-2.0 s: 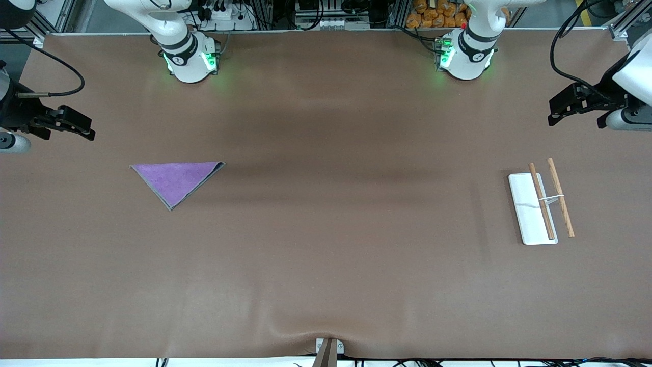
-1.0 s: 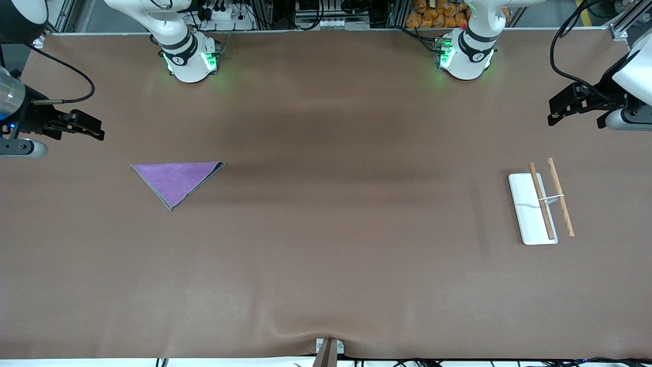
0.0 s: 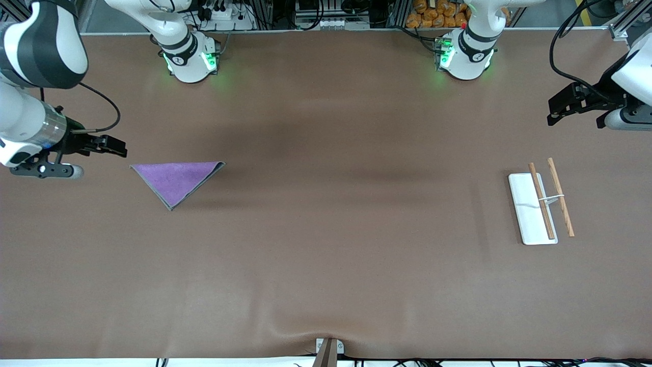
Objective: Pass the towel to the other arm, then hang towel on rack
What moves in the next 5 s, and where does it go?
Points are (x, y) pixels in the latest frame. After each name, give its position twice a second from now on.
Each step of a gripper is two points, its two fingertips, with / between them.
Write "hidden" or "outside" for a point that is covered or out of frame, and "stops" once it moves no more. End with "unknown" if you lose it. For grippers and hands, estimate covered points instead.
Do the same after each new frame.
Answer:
robot's left gripper: (550, 122)/(596, 124) (550, 122)/(596, 124) (548, 122)/(593, 124) (541, 123)/(584, 126) (535, 124)/(578, 127) stops
robot's right gripper: (90, 152)/(124, 153) (103, 159)/(134, 161) (109, 166)/(138, 166) (121, 168)/(149, 167) (130, 173)/(156, 172) (124, 172)/(149, 171) (132, 171)/(157, 170) (127, 168)/(151, 167) (129, 169)/(152, 168) (134, 170)/(151, 169) (139, 171)/(147, 171)

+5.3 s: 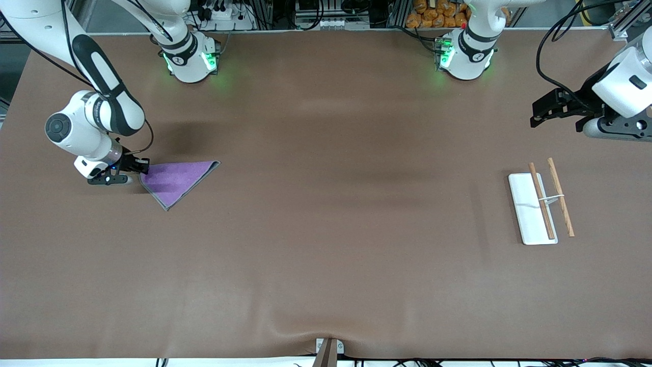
purple towel: (174, 180) (178, 182) (184, 182) (193, 177) (214, 169) (245, 158) (275, 143) (298, 129) (309, 116) (315, 116) (317, 121)
robot's left gripper: (533, 124)/(575, 128) (532, 124)/(574, 128) (530, 125)/(572, 128) (514, 131)/(552, 136) (485, 139)/(523, 143) (448, 150)/(483, 151) (393, 159)/(425, 156) (339, 147)/(368, 139) (315, 153)/(340, 139) (322, 142)/(346, 127) (321, 135)/(345, 118)
robot's right gripper: (143, 171)/(144, 171) (147, 167)/(148, 167) (157, 164)/(158, 164) (172, 159)/(173, 159) (193, 152)/(193, 152) (232, 139)/(233, 139) (263, 124)/(264, 125) (287, 108)/(288, 108) (303, 94)/(304, 95) (310, 96)/(311, 97) (313, 104)/(314, 105)

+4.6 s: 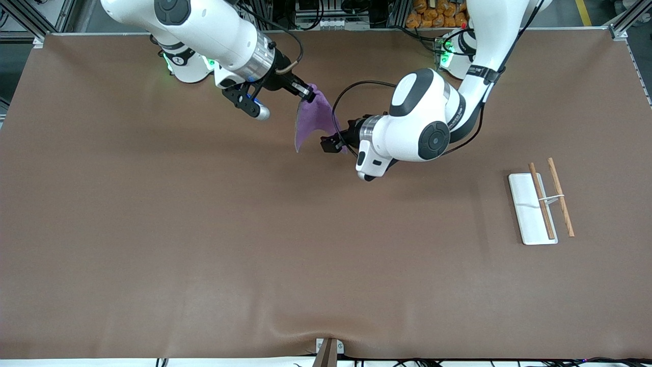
purple towel: (316, 116) (317, 122) (315, 123) (314, 124) (323, 135) (377, 174) (439, 205) (485, 218) (526, 225) (533, 224) (544, 208)
robot's left gripper: (323, 140)/(347, 124) (321, 134)/(344, 117) (320, 123)/(332, 115) (327, 121)/(328, 121) (340, 131)/(341, 131) (388, 164)/(389, 164) (456, 197)/(457, 197) (510, 214)/(511, 213) (539, 218)/(539, 217) (545, 218)/(545, 217) (551, 202)/(551, 201)
robot's right gripper: (311, 97)/(312, 98) (313, 105)/(314, 106) (314, 105)/(315, 106) (314, 105)/(315, 106) (309, 102)/(320, 109) (295, 96)/(319, 114) (281, 111)/(306, 129) (251, 134)/(276, 150) (219, 154)/(246, 166) (176, 165)/(206, 173) (128, 171)/(159, 174)

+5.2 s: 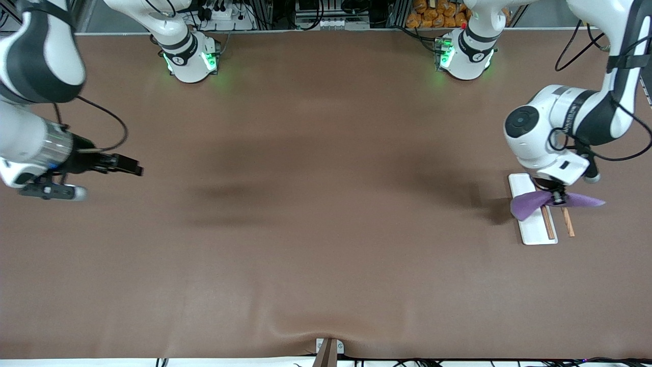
purple towel: (547, 203) (563, 198) (548, 203) stops
robot's left gripper: (564, 198)/(564, 197) (594, 187)/(594, 186) (573, 189)/(573, 188) (576, 191)/(575, 190) (579, 195)/(577, 192) (595, 204)/(579, 184) (623, 199)/(607, 171) (590, 199)/(596, 169) (561, 171)/(587, 150) (543, 135)/(584, 130) (548, 125)/(591, 125)
robot's right gripper: (110, 170)/(141, 172) (65, 155)/(100, 154) (54, 134)/(94, 133) (49, 138)/(89, 136) (55, 141)/(96, 139) (61, 142)/(103, 139) (55, 144)/(97, 141) (53, 144)/(96, 141) stops

